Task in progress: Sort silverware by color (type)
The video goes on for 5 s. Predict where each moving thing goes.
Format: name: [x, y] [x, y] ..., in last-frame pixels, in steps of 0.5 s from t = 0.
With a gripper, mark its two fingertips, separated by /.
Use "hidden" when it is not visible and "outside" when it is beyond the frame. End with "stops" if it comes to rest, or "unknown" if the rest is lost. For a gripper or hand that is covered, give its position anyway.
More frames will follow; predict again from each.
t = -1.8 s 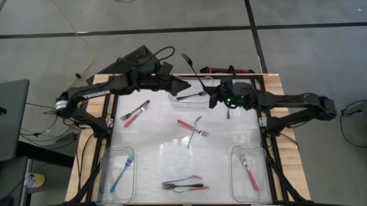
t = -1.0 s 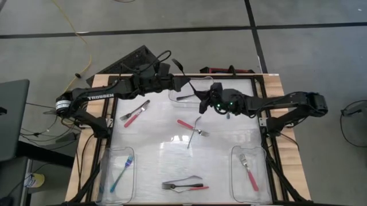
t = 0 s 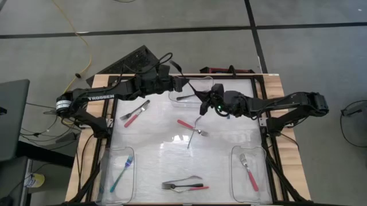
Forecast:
black fork: [184, 77] [184, 78] [185, 80] [188, 84] [190, 89] [189, 97] stops
robot's left gripper: [186, 78]/[189, 78] [187, 76]/[188, 76] [185, 76]/[185, 76] [187, 83]/[187, 83] [192, 87]/[192, 87] [192, 89]/[192, 92] [180, 79]/[182, 85] [149, 76]/[153, 82] [148, 86]/[152, 91] [152, 87]/[156, 92] [142, 88]/[145, 93]
robot's right gripper: [195, 92]/[196, 92] [195, 93]/[195, 93] [193, 97]/[196, 94] [210, 99]/[214, 93] [212, 111]/[215, 106] [210, 115]/[214, 110] [213, 109]/[218, 105] [223, 101]/[231, 100] [225, 106]/[231, 105] [229, 108]/[229, 108] [230, 108]/[230, 108]

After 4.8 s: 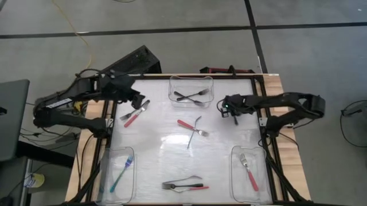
iridescent blue fork: [233, 112] [217, 106] [203, 103] [193, 104] [191, 105] [180, 113] [135, 147] [118, 170] [122, 177] [126, 178] [126, 178]
robot's left gripper: [142, 92]/[145, 97] [163, 92]/[165, 94] [189, 98]/[191, 99] [190, 95]/[194, 97] [193, 96]/[193, 97] [185, 95]/[185, 95] [142, 135]/[142, 135] [126, 164]/[126, 164] [117, 169]/[116, 172] [119, 164]/[117, 166] [177, 122]/[177, 125]
robot's right gripper: [233, 111]/[233, 111] [217, 100]/[217, 100] [200, 106]/[200, 106] [195, 105]/[195, 105] [193, 106]/[193, 106] [193, 108]/[196, 105] [192, 103]/[197, 97] [186, 103]/[189, 97] [187, 102]/[191, 96] [187, 109]/[189, 103] [195, 126]/[198, 120]

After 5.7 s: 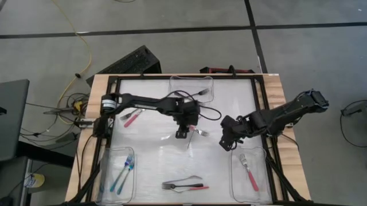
red-handled fork: [193, 128] [190, 125] [188, 118] [193, 104] [202, 103] [210, 113] [231, 143] [247, 169] [246, 176] stops
robot's left gripper: [192, 126]/[189, 132] [190, 122]/[187, 128] [182, 121]/[181, 123] [189, 107]/[189, 109] [198, 110]/[198, 112] [197, 109]/[198, 115] [180, 100]/[181, 111] [160, 94]/[164, 103] [146, 103]/[150, 111] [137, 108]/[141, 116] [140, 109]/[144, 117]
robot's right gripper: [221, 139]/[226, 133] [222, 135]/[227, 128] [221, 130]/[226, 124] [209, 113]/[216, 109] [207, 97]/[214, 95] [208, 100]/[208, 100] [235, 132]/[235, 132] [243, 157]/[244, 157] [246, 164]/[249, 162] [247, 167]/[251, 163] [237, 157]/[240, 154]

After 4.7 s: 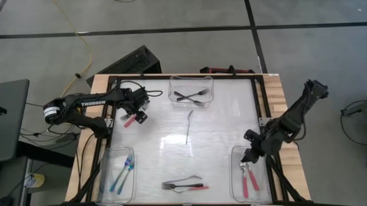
red-handled fork: [136, 116] [136, 116] [138, 117] [153, 116] [171, 113] [189, 111] [190, 110] [190, 110] [228, 153] [243, 176] [248, 180]
robot's left gripper: [137, 110]/[141, 118] [139, 112]/[143, 119] [140, 118]/[141, 120] [149, 118]/[150, 118] [178, 114]/[178, 114] [191, 110]/[192, 111] [191, 109]/[191, 110] [191, 110]/[191, 113] [182, 106]/[183, 115] [183, 110]/[184, 118] [187, 113]/[187, 121]
robot's right gripper: [242, 162]/[245, 159] [237, 156]/[240, 153] [238, 158]/[241, 154] [236, 157]/[239, 154] [214, 118]/[216, 115] [195, 100]/[199, 94] [192, 98]/[197, 94] [195, 98]/[195, 98] [224, 132]/[224, 131] [246, 163]/[246, 163] [248, 165]/[249, 164]

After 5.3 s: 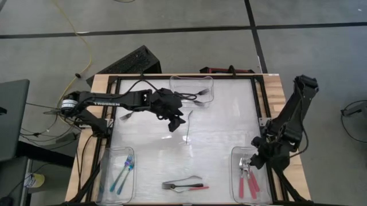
iridescent blue fork: [189, 127] [189, 127] [189, 127] [183, 126] [178, 122] [133, 154] [117, 175] stops
robot's left gripper: [185, 115]/[185, 122] [184, 123]/[188, 129] [188, 125]/[193, 130] [187, 129]/[187, 129] [179, 125]/[179, 125] [134, 157]/[134, 157] [116, 175]/[116, 175] [116, 174]/[117, 175] [116, 172]/[117, 179] [120, 168]/[120, 174] [120, 168]/[120, 174]
robot's right gripper: [250, 165]/[252, 163] [241, 153]/[243, 151] [241, 146]/[241, 143] [245, 145]/[245, 141] [240, 137]/[240, 133] [217, 136]/[217, 132] [198, 151]/[199, 147] [194, 157]/[194, 153] [199, 178]/[198, 173] [195, 190]/[194, 185] [196, 193]/[195, 188]

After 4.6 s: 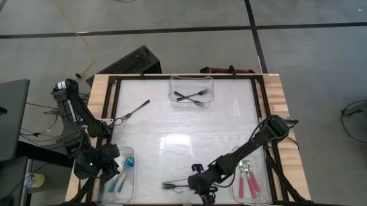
red-handled fork: [190, 189] [190, 189] [190, 192] [190, 179] [205, 172] [231, 169] [252, 166] [268, 164] [263, 169] [257, 175] [256, 176]
black fork: [182, 186] [182, 186] [182, 189] [184, 179] [184, 176] stops
shiny metal fork: [182, 179] [182, 179] [182, 179] [183, 173] stops
robot's left gripper: [120, 168]/[120, 174] [120, 168]/[120, 174] [122, 167]/[122, 173] [123, 165]/[123, 171] [125, 164]/[125, 170] [130, 161]/[130, 167] [137, 152]/[139, 157] [149, 145]/[150, 149] [154, 145]/[155, 150] stops
robot's right gripper: [194, 194]/[193, 188] [196, 192]/[195, 187] [201, 192]/[200, 188] [198, 178]/[198, 177] [224, 169]/[224, 168] [257, 172]/[258, 171] [261, 172]/[262, 171] [280, 171]/[280, 170] [265, 173]/[270, 169] [258, 168]/[262, 163] [230, 174]/[230, 174]

